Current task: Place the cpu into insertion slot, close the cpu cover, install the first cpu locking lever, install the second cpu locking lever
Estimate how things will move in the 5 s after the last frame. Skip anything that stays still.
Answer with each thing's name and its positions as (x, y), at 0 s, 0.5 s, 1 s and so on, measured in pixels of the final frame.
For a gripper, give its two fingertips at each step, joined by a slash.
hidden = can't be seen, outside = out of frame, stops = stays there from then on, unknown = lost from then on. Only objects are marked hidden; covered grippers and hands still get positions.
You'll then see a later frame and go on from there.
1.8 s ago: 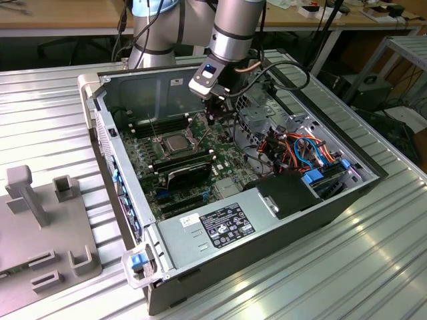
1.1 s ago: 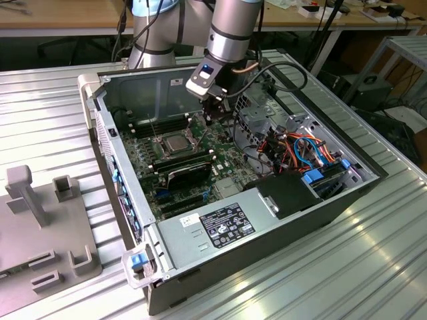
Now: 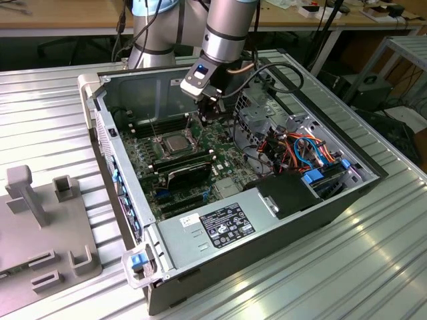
metal CPU cover: (193, 129) (192, 129) (190, 129) (187, 131) (185, 133) (182, 135) (180, 138) (178, 140) stops
gripper: (203, 124)/(202, 124) (200, 125)/(199, 125) (198, 125)/(197, 125) (195, 126)/(195, 126) (192, 127)/(191, 127) (185, 130)/(185, 130) (182, 132)/(182, 132) (177, 134)/(177, 134) (172, 136)/(172, 135) stops

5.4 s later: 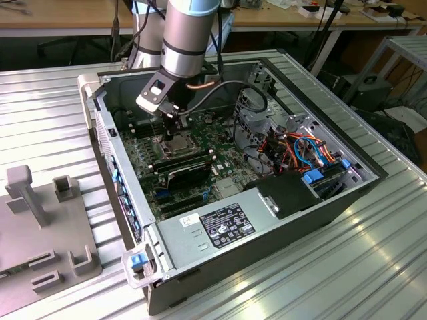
gripper: (169, 138)/(169, 138) (167, 142)/(167, 142) (167, 142)/(167, 142) (167, 140)/(167, 140) (171, 139)/(171, 139) (175, 137)/(175, 137) (176, 135)/(176, 135) (176, 135)/(176, 135) (176, 135)/(176, 135) (176, 134)/(176, 134) (177, 129)/(177, 129)

